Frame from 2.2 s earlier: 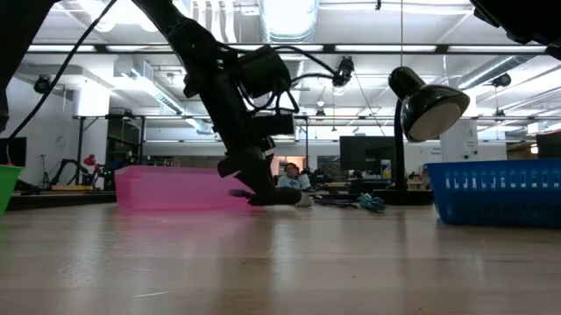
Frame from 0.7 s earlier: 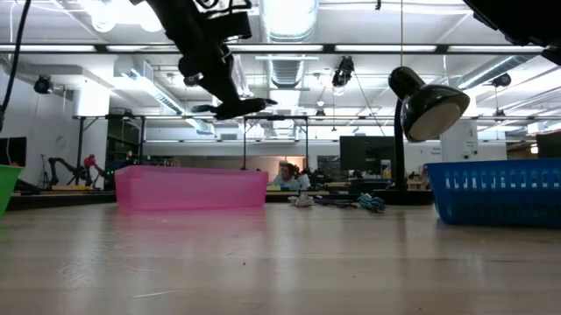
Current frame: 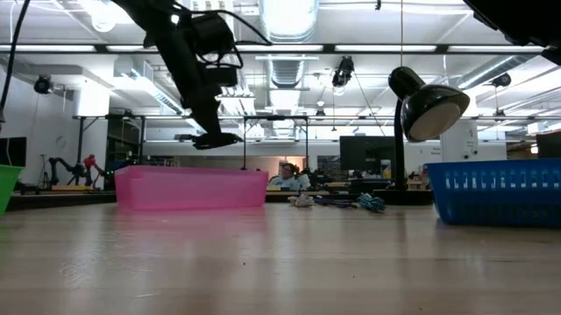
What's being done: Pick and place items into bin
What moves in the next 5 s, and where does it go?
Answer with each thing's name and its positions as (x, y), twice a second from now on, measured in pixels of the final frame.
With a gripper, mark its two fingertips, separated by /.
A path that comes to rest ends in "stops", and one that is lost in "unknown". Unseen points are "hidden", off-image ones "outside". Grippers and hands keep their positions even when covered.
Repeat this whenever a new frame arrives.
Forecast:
black cable bundle: (209, 140) (189, 166) hidden hidden hidden hidden hidden hidden hidden hidden hidden
robot's left gripper: (219, 140)/(219, 140) (197, 166)/(198, 166) (174, 188)/(175, 188) (176, 189)/(176, 189) (174, 189)/(174, 189) (174, 188)/(176, 189) (210, 151)/(213, 152) (283, 102)/(286, 100) (289, 140)/(291, 139) (304, 161)/(305, 160) (304, 186)/(305, 187)
robot's right gripper: outside outside outside outside outside outside outside stops

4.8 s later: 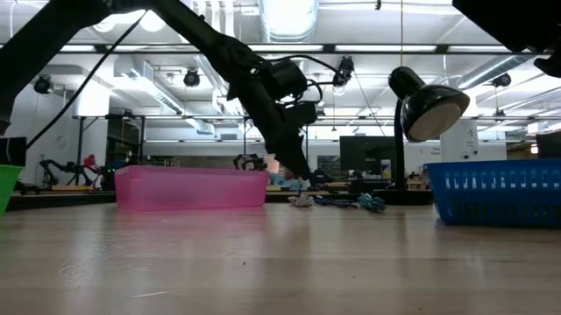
robot's left gripper: (304, 177)/(306, 177) (304, 191)/(305, 191) (303, 167)/(302, 168) (285, 172)/(279, 177) (293, 167)/(287, 172) (250, 143)/(248, 145) (217, 117)/(217, 117) (220, 109)/(221, 109) (227, 99)/(229, 98) (211, 61)/(214, 59) (216, 66)/(219, 64)
robot's right gripper: (454, 2)/outside (454, 2)/(451, 0) (454, 2)/(451, 0) (454, 3)/(451, 1) (454, 3)/(451, 1) (453, 6)/(450, 4) (409, 46)/(403, 36) (379, 51)/(369, 46) (361, 109)/(352, 103) (367, 128)/(355, 121) (376, 169)/(361, 164)

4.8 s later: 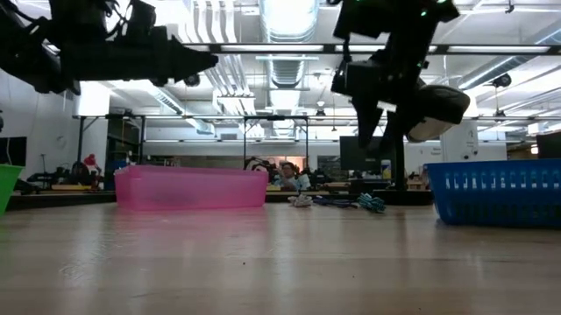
teal cable bundle: (371, 203) (371, 203) (371, 203) (374, 204) (386, 204) (388, 196) (362, 164) (318, 104) (273, 45) (264, 35) (258, 29)
robot's right gripper: (378, 156)/(363, 150) (381, 186)/(364, 183) (384, 199)/(367, 196) (385, 209)/(367, 208) (383, 211)/(372, 210) (375, 207)/(374, 206) (327, 152)/(326, 152) (270, 36)/(270, 36) outside outside outside

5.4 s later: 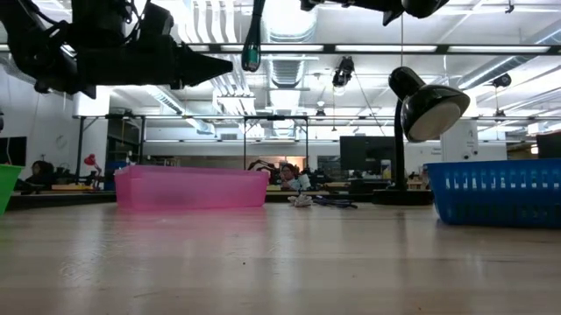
teal cable bundle: (254, 25) (252, 27) (250, 29) (248, 31) (249, 32) (249, 33) (248, 34) (248, 36) (248, 38) (257, 48) (249, 72)
robot's left gripper: (231, 67)/(231, 66) (240, 67)/(241, 66) (251, 69)/(253, 68) (268, 70)/(270, 69) (268, 71)/(270, 70) (269, 71)/(269, 71) (268, 74)/(268, 74) (268, 74)/(268, 74) (267, 77)/(267, 77) (263, 93)/(263, 93) (239, 108)/(240, 108)
robot's right gripper: outside outside outside outside outside outside outside (302, 22)/(299, 27) (321, 96)/(321, 98) (326, 103)/(325, 103) (324, 100)/(323, 100)

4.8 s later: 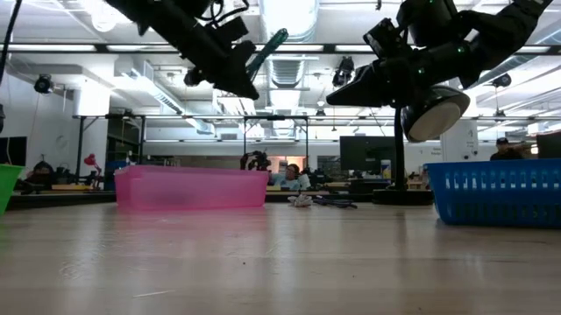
teal cable bundle: (261, 59) (231, 93) (212, 128) (203, 166) hidden hidden hidden hidden hidden hidden hidden
robot's left gripper: (255, 96)/(256, 96) (214, 124)/(214, 124) (192, 153)/(192, 153) (183, 180)/(184, 180) (166, 186)/(167, 186) (166, 185)/(168, 185) (162, 165)/(164, 165) (175, 151)/(182, 151) (224, 131)/(234, 128) (240, 134)/(247, 132) (239, 134)/(245, 133)
robot's right gripper: (325, 102)/(324, 101) (324, 101)/(324, 101) (325, 102)/(324, 101) (325, 102)/(324, 102) (325, 102)/(324, 102) (325, 102)/(324, 102) (325, 102)/(324, 102) (325, 103)/(324, 102) (325, 103)/(324, 103) (326, 105)/(326, 105) (330, 125)/(332, 125)

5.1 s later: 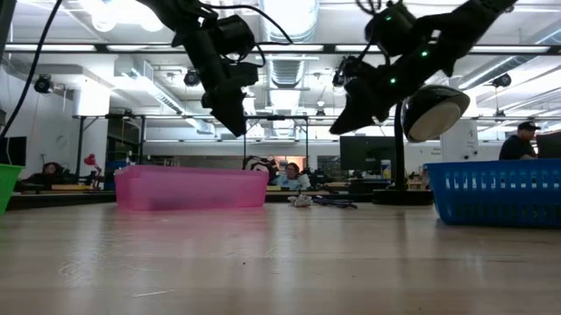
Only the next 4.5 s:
dark purple cable bundle: (334, 202) (334, 202) (334, 202) (334, 202) (335, 202) (336, 202) (336, 202) (330, 195) (315, 174) (302, 169)
robot's left gripper: (238, 134)/(243, 133) (238, 133)/(242, 133) (231, 137)/(234, 136) (228, 138)/(231, 137) (227, 139)/(231, 138) (226, 139)/(229, 139) (226, 139)/(229, 139) (219, 136)/(222, 135) (209, 121)/(211, 119) (208, 104)/(210, 100)
robot's right gripper: (329, 132)/(333, 133) (315, 167)/(326, 164) (324, 202)/(333, 194) (329, 200)/(338, 199) (333, 204)/(341, 203) (339, 213)/(345, 211) (336, 209)/(337, 208) (337, 204)/(337, 204) (324, 173)/(324, 173) (300, 163)/(300, 163)

